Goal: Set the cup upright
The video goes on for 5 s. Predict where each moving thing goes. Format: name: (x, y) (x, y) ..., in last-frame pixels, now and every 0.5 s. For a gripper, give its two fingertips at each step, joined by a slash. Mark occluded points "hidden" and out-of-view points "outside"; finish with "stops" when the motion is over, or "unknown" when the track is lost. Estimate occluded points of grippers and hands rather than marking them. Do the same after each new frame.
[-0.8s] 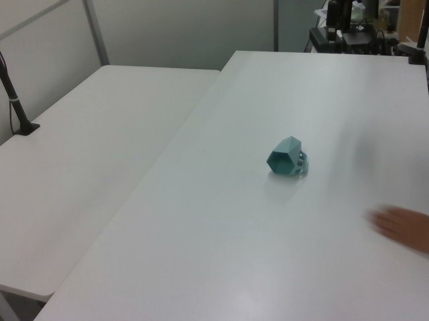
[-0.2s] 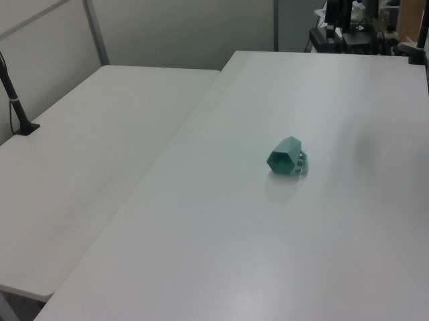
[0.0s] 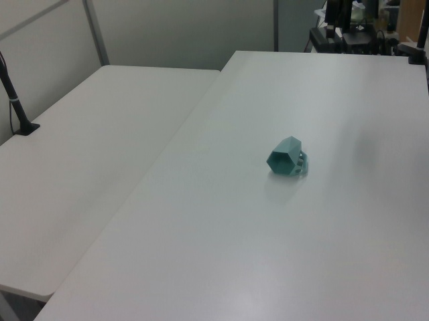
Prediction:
gripper: (338, 26)/(330, 36) (338, 27)/(329, 37) (330, 40)/(319, 51) (313, 51)/(299, 70) (293, 95)/(282, 125) (287, 113)/(279, 146) (286, 131)/(280, 163) (284, 136)/(279, 166) (282, 136)/(277, 164) (279, 143)/(278, 152) (282, 142)/(282, 147)

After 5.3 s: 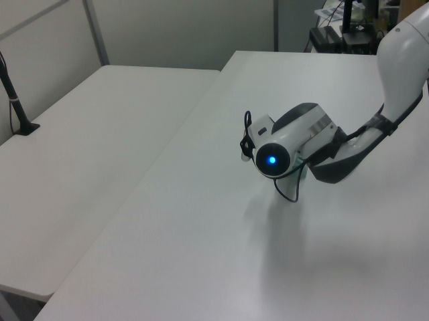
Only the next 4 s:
teal faceted cup: (286, 159) (281, 141) (286, 111) (307, 90) (311, 102) (311, 120) (308, 127) stops
gripper: (282, 140)/(282, 145) (282, 125)/(282, 128) (289, 98)/(288, 99) (311, 80)/(310, 81) (315, 97)/(314, 98) (317, 115)/(316, 116) (312, 120)/(310, 121) (313, 119)/(309, 122) (317, 100)/(303, 108)

